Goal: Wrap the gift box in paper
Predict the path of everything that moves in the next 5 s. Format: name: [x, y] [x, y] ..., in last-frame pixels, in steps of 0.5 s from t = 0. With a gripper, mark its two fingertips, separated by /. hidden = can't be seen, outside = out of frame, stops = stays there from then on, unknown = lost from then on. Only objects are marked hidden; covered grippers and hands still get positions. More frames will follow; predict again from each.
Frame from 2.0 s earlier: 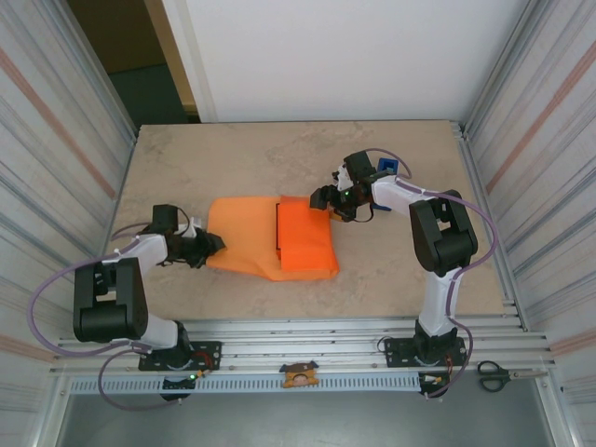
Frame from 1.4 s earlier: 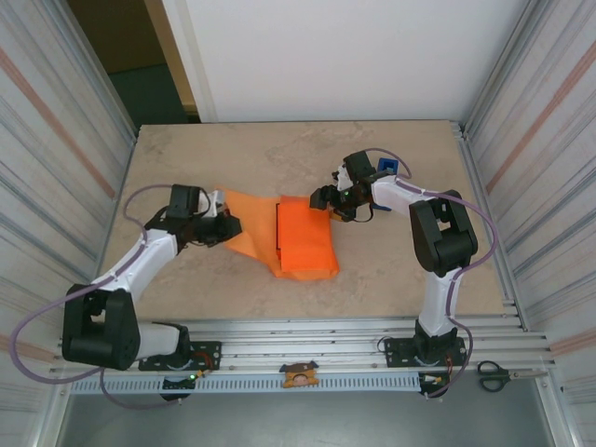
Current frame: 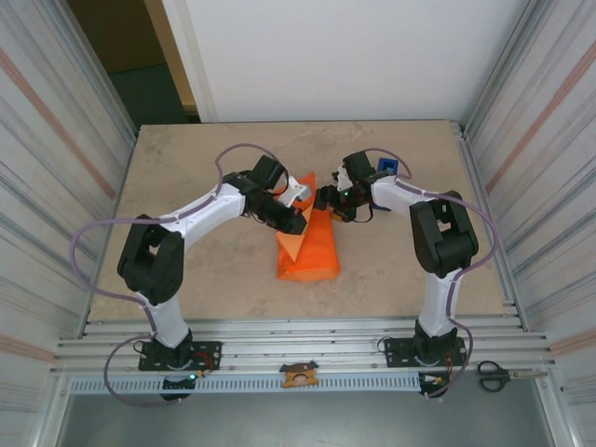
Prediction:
robot's left gripper: [306, 231]/[306, 231] [310, 234]/[311, 234] [312, 239]/[313, 239] [312, 240]/[313, 240] [312, 240]/[314, 240] [312, 239]/[321, 240] [312, 239]/[323, 240] [313, 239]/[324, 241] [315, 238]/[327, 239] [301, 217]/[314, 218] [272, 224]/[293, 217]
robot's right gripper: [311, 209]/[328, 216] [311, 209]/[328, 217] [311, 210]/[328, 217] [311, 209]/[328, 217] [320, 207]/[339, 216] [330, 198]/[349, 210] [315, 212]/[334, 223] [319, 218]/[335, 226] stops

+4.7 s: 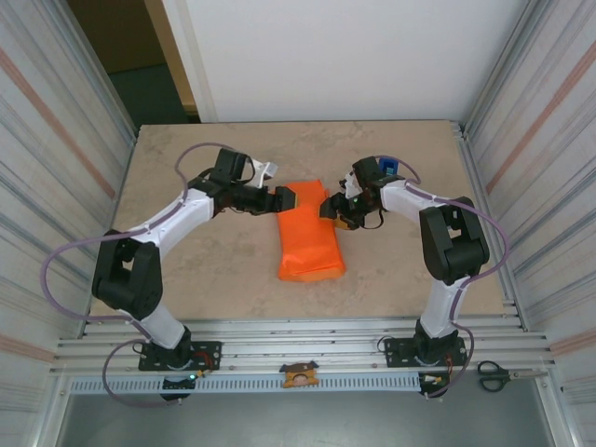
robot's left gripper: [281, 207]/[298, 205] [274, 229]/[293, 222] [278, 228]/[295, 221] [280, 226]/[297, 218] [276, 221]/[299, 214] [278, 222]/[303, 218] [280, 227]/[305, 223] stops
robot's right gripper: [320, 218]/[333, 224] [320, 218]/[331, 224] [319, 218]/[331, 225] [319, 219]/[330, 226] [319, 219]/[330, 226] [319, 219]/[330, 226] [319, 219]/[331, 226] [331, 195]/[350, 206] [394, 179]/[401, 188] [390, 180]/[395, 185] [386, 183]/[390, 187]

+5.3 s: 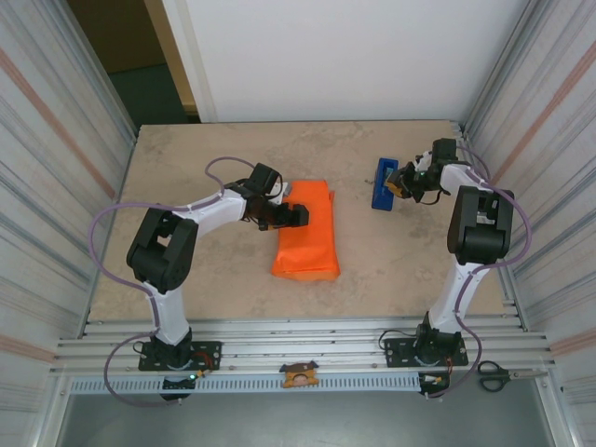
strip of clear tape: [385, 190] [385, 190] [385, 190] [386, 186] [386, 189] [386, 192] [386, 196] [385, 200] [384, 205] stops
robot's right gripper: [386, 183]/[388, 187] [386, 184]/[388, 187] [387, 186]/[387, 187] [388, 182]/[388, 183] [391, 178]/[391, 178] [391, 176]/[391, 176] [388, 194]/[388, 194] [386, 204]/[386, 205] [384, 206]/[384, 206] stops

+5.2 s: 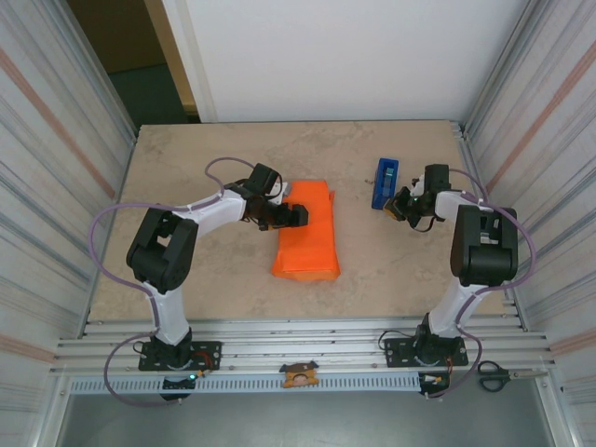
strip of clear tape: [384, 210] [386, 217] [391, 219] [380, 216] [361, 216] [346, 216] [339, 217] [333, 218] [331, 217] stops
robot's right gripper: [385, 209]/[386, 209] [387, 210]/[388, 211] [392, 222]/[392, 222] [390, 210]/[390, 210] [364, 210]/[364, 211] [334, 214]/[335, 214] [330, 219]/[330, 219] [332, 224]/[332, 224] [330, 223]/[332, 224] [322, 223]/[332, 224] [317, 223]/[331, 223]

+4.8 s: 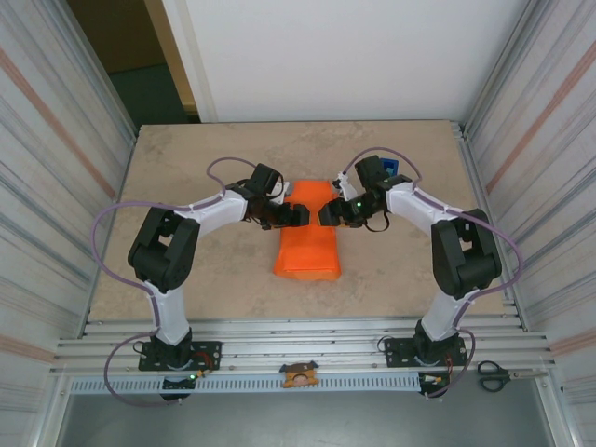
robot's right gripper: [318, 223]/[331, 224] [316, 224]/[332, 223] [314, 225]/[333, 222] [313, 223]/[335, 221] [341, 217]/[344, 218] [334, 229]/[334, 230] [337, 224]/[338, 224] [338, 236]/[338, 236] [334, 224]/[343, 228] [328, 220]/[347, 229] [321, 222]/[339, 234]

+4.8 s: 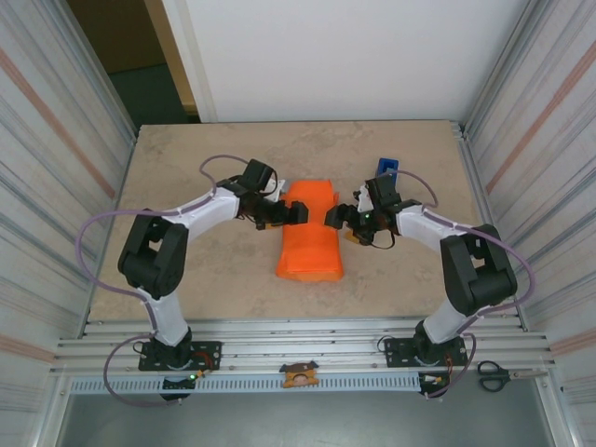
robot's left gripper: [281, 224]/[306, 221] [279, 224]/[300, 218] [275, 215]/[297, 208] [262, 219]/[287, 217] [270, 219]/[293, 216] [274, 217]/[294, 212] stops
robot's right gripper: [325, 224]/[344, 235] [315, 212]/[331, 223] [317, 203]/[337, 213] [343, 217]/[363, 219] [327, 247]/[341, 242] [325, 248]/[336, 244] [326, 246]/[335, 244] [326, 247]/[333, 245] [326, 248]/[333, 247] stops

